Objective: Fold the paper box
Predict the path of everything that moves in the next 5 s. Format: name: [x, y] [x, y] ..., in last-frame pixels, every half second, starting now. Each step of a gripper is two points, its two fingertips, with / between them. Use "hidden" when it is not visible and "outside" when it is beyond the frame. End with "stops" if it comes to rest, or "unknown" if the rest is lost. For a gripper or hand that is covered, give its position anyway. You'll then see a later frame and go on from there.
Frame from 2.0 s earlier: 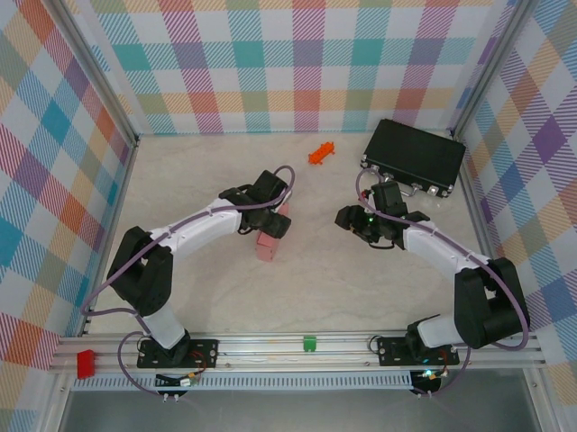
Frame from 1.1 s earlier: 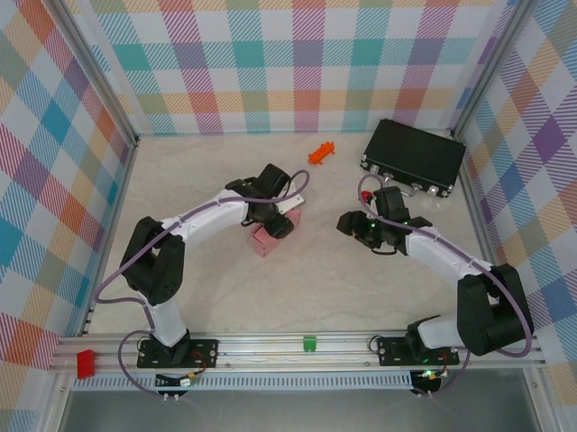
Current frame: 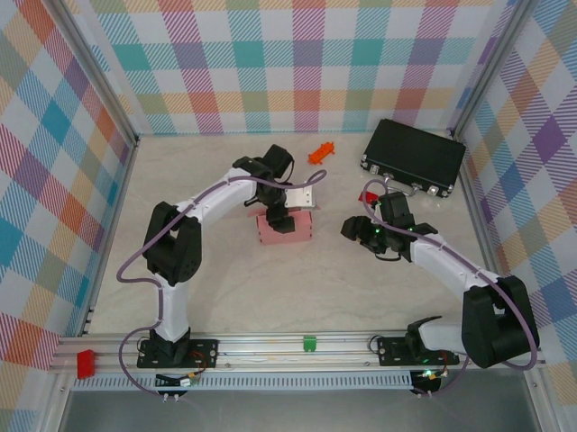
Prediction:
robot's left gripper: [292, 205]/[292, 227] [289, 190]/[293, 215] [241, 179]/[266, 197] [219, 210]/[247, 216] [228, 217]/[251, 220] [238, 215]/[255, 218] [243, 218]/[255, 220] [246, 218]/[254, 219] [243, 217]/[256, 219] [245, 215]/[257, 218] [251, 217]/[256, 218]
robot's right gripper: [344, 231]/[359, 238] [338, 219]/[354, 225] [330, 209]/[343, 207] [318, 211]/[329, 203] [317, 213]/[325, 206] [314, 213]/[319, 207] stops

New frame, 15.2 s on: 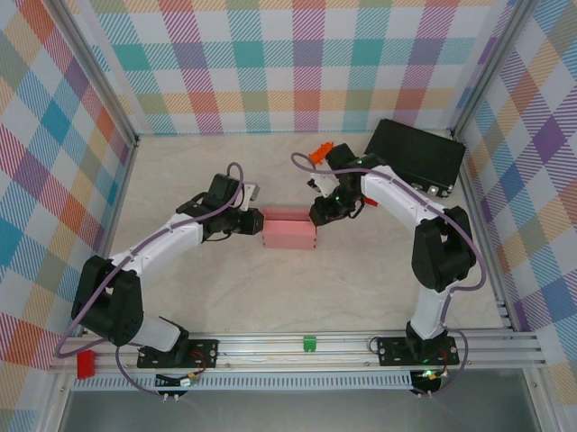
robot's right gripper: [314, 224]/[321, 222] [313, 222]/[320, 220] [314, 221]/[322, 218] [316, 224]/[324, 222] [317, 224]/[323, 222] [316, 224]/[321, 222] [316, 224]/[320, 223] [316, 224]/[320, 223] [315, 226]/[318, 225] [315, 226]/[318, 226] [315, 234]/[317, 233]

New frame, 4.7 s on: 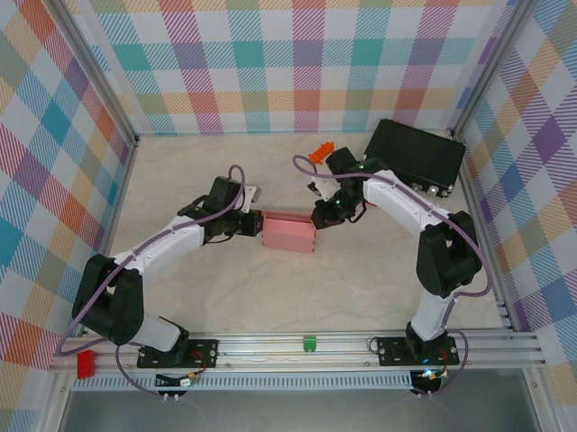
robot's left gripper: [261, 224]/[261, 224] [260, 225]/[260, 225] [260, 226]/[260, 226] [261, 226]/[261, 226] [261, 226]/[261, 226] [261, 226]/[261, 226] [261, 226]/[261, 226] [261, 226]/[261, 226] [260, 226]/[260, 226] [254, 229]/[259, 230] [249, 227]/[256, 229]
robot's right gripper: [315, 227]/[317, 227] [314, 235]/[317, 234] [313, 235]/[319, 233] [313, 228]/[320, 225] [311, 211]/[320, 209] [309, 208]/[318, 206] [308, 217]/[317, 215] [307, 222]/[315, 218] stops

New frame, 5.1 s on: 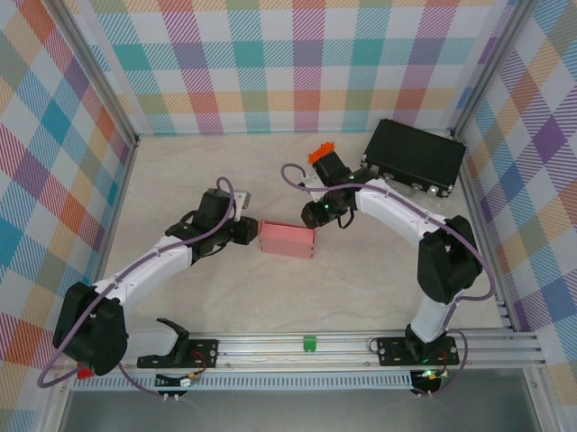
robot's left gripper: [248, 225]/[255, 226] [252, 207]/[265, 208] [260, 214]/[269, 214] [261, 219]/[268, 219] [259, 221]/[270, 221] [252, 223]/[267, 224] stops
robot's right gripper: [307, 222]/[315, 218] [307, 222]/[315, 218] [307, 223]/[315, 218] [307, 225]/[315, 221] [307, 225]/[315, 221] [308, 225]/[315, 221] [308, 225]/[316, 221] [313, 221]/[324, 216] [309, 219]/[323, 207] [307, 247]/[309, 219] [299, 248]/[297, 222]

